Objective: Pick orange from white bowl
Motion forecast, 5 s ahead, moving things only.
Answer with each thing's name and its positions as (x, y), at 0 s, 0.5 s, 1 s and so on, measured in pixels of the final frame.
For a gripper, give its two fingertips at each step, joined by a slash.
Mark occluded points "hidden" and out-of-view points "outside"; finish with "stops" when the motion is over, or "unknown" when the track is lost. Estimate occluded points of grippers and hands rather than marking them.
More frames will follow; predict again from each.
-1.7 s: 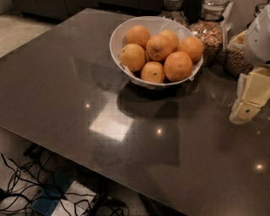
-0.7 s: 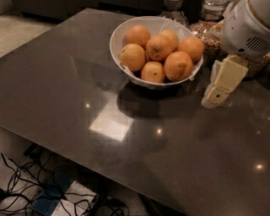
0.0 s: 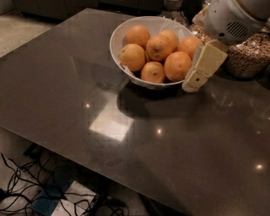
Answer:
robot gripper: (188, 88)/(194, 21) (176, 84)/(183, 22) (165, 80)/(172, 22) (156, 75)/(164, 20) (154, 71)/(161, 17) (153, 67)/(159, 14) (155, 65)/(162, 14) (158, 64)/(165, 17) (159, 64)/(165, 25) (156, 65)/(163, 27) (153, 66)/(159, 30)

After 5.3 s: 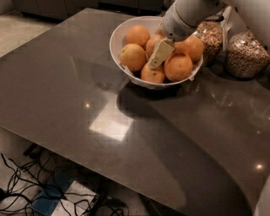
robot gripper: (151, 66)/(157, 31) (150, 64)/(155, 32) (148, 60)/(153, 33) (148, 58)/(153, 33) (148, 57)/(153, 32) (151, 51)/(153, 30) (156, 36)/(156, 28) (156, 35)/(155, 27) (155, 34)/(154, 27) (155, 40)/(157, 21) (157, 54)/(162, 5)

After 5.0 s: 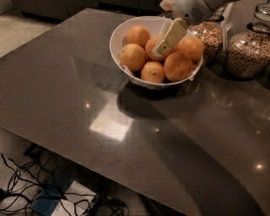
robot gripper: (157, 54)/(162, 5) (155, 48)/(162, 4) (155, 47)/(162, 4) (157, 45)/(162, 11) (157, 46)/(162, 16) (157, 48)/(162, 20) (157, 51)/(162, 24) (154, 56)/(159, 30) (152, 59)/(157, 33) stops

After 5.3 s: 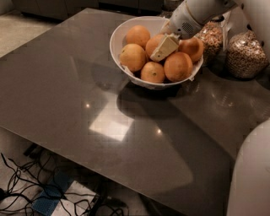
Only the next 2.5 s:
orange: (159, 48) (159, 48) (159, 48) (162, 44) (168, 32) (170, 27)
robot gripper: (154, 59)/(160, 34) (154, 59)/(161, 34) (154, 59)/(161, 34) (156, 55)/(162, 30) (162, 43)/(167, 19) (163, 39)/(168, 14)

